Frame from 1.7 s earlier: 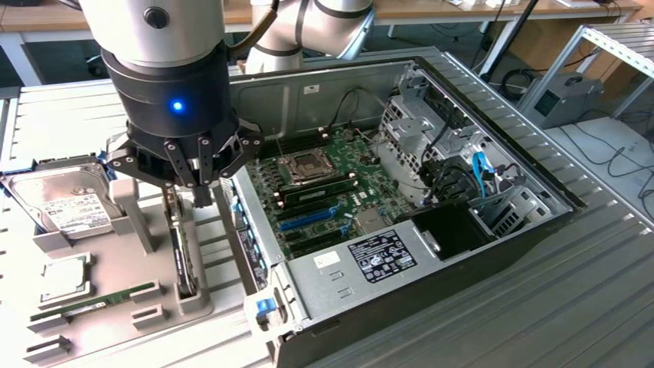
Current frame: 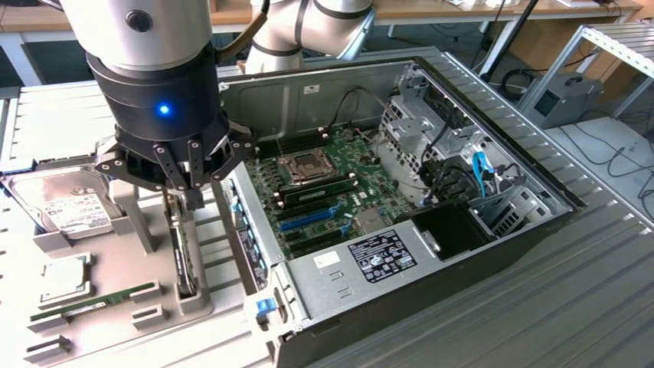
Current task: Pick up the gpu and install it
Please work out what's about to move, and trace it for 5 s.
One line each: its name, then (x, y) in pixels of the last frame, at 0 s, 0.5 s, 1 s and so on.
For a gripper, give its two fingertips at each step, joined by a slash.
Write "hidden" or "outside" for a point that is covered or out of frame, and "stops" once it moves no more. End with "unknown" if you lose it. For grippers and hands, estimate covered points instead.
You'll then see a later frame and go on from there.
gripper: (198, 203)/(198, 204) (198, 203)/(198, 204) (206, 202)/(189, 205) (214, 200)/(181, 207) (213, 201)/(180, 207) (212, 201)/(179, 208) (211, 202)/(178, 209) stops

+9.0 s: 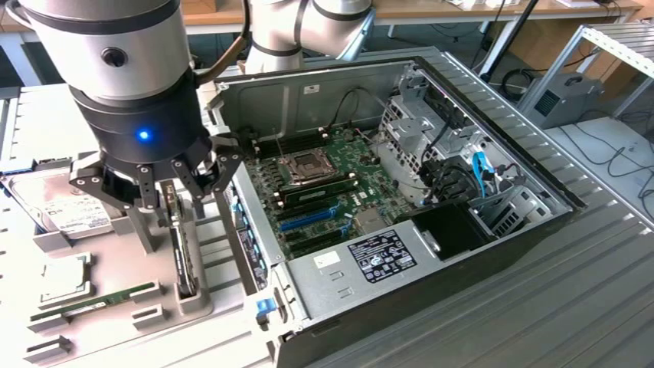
gripper: (201, 213)/(168, 220) (200, 214)/(168, 221) (199, 215)/(167, 222) (198, 216)/(166, 223) (197, 218)/(165, 225) (196, 219)/(164, 226) (196, 220)/(163, 227) (196, 221)/(164, 228) (196, 225)/(165, 232) (194, 230)/(163, 237) (193, 234)/(162, 242)

